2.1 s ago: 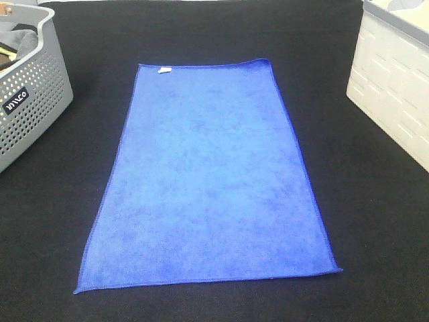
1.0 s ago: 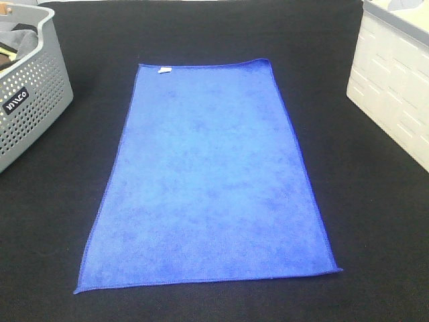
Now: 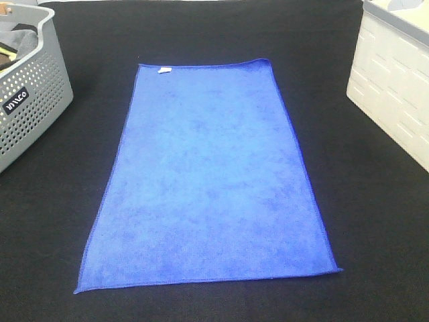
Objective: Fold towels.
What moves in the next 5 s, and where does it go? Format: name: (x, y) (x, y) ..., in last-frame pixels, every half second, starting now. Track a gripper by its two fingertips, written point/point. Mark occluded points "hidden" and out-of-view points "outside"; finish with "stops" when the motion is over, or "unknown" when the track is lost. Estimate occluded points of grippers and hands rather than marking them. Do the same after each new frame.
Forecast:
blue towel: (207, 181) (207, 181) (207, 181) (207, 181) (207, 181) (207, 181) (207, 181) (208, 181) (209, 181) (209, 182) (208, 191)
left gripper: outside outside outside outside outside (53, 215)/(20, 236) (76, 226)/(46, 246) (109, 231)/(82, 249) (131, 229)/(115, 241) (122, 242)/(120, 247) (103, 269)/(101, 274)
right gripper: outside outside outside outside outside (363, 201)/(417, 216) (333, 207)/(379, 224) (303, 215)/(340, 233) (295, 226)/(317, 239) (300, 236)/(303, 240) (312, 253)/(315, 257)

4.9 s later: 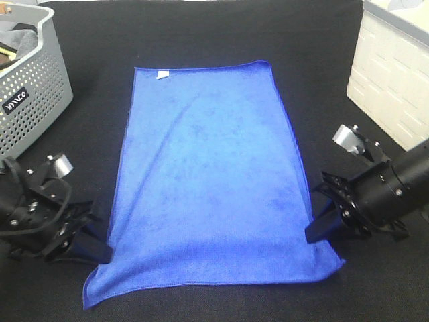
blue towel: (209, 183) (205, 213) (204, 188) (204, 160) (204, 136) (204, 126) (203, 129) stops
left gripper: (111, 254)/(109, 258) (80, 310)/(78, 316) (92, 239)/(90, 243) (107, 158)/(106, 162) (122, 98)/(121, 101) (136, 81)/(134, 85) (149, 85)/(130, 93) (158, 103)/(133, 116) (134, 132)/(104, 145) (130, 143)/(97, 157) (130, 152)/(112, 159)
right gripper: (306, 234)/(309, 238) (328, 303)/(332, 309) (315, 230)/(318, 235) (298, 146)/(301, 150) (282, 91)/(285, 94) (273, 82)/(276, 86) (264, 88)/(285, 94) (266, 99)/(295, 108) (277, 121)/(303, 132) (278, 136)/(304, 147) (275, 148)/(289, 152)

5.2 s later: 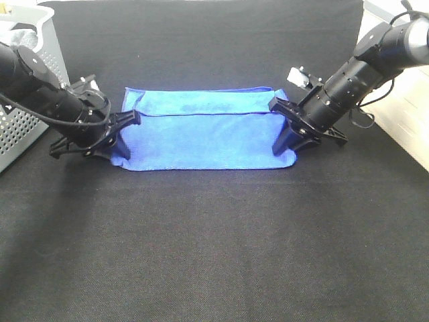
blue towel: (204, 130) (203, 146) (200, 163) (196, 147) (197, 145) (197, 144) (197, 144) (197, 144) (197, 144) (165, 132) (199, 134)
left gripper: (129, 156)/(121, 160) (117, 175)/(112, 176) (98, 181)/(92, 184) (92, 153)/(88, 156) (113, 144)/(102, 148) (127, 131)/(102, 138) (130, 127)/(90, 140) (130, 142)/(101, 153) (123, 146)/(117, 149) (92, 95)/(88, 97) (189, 101)/(185, 104)
right gripper: (274, 152)/(280, 153) (284, 162)/(288, 163) (294, 187)/(299, 188) (288, 138)/(293, 139) (279, 134)/(289, 135) (270, 129)/(292, 133) (264, 124)/(303, 138) (265, 126)/(304, 140) (265, 126)/(304, 140) (264, 127)/(304, 142) (264, 130)/(304, 146)

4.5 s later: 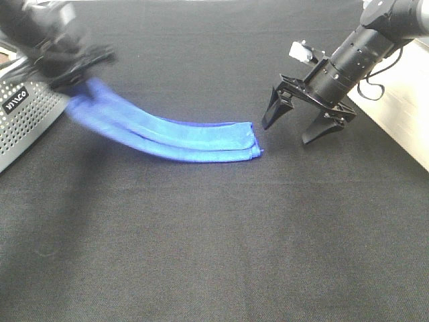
blue towel: (163, 131) (202, 134) (208, 136) (211, 138) (214, 140) stops
left gripper: (90, 92)/(86, 94) (196, 102)/(192, 105) (193, 83)/(175, 92) (183, 61)/(150, 77) (173, 48)/(132, 65) (163, 42)/(120, 57) (155, 38)/(109, 50) outside outside outside outside
right gripper: (264, 127)/(304, 142) (264, 130)/(304, 147) (233, 111)/(272, 134) (199, 91)/(236, 119) (196, 80)/(231, 111) (221, 76)/(253, 108) (249, 69)/(281, 98) (306, 36)/(357, 46) outside outside outside

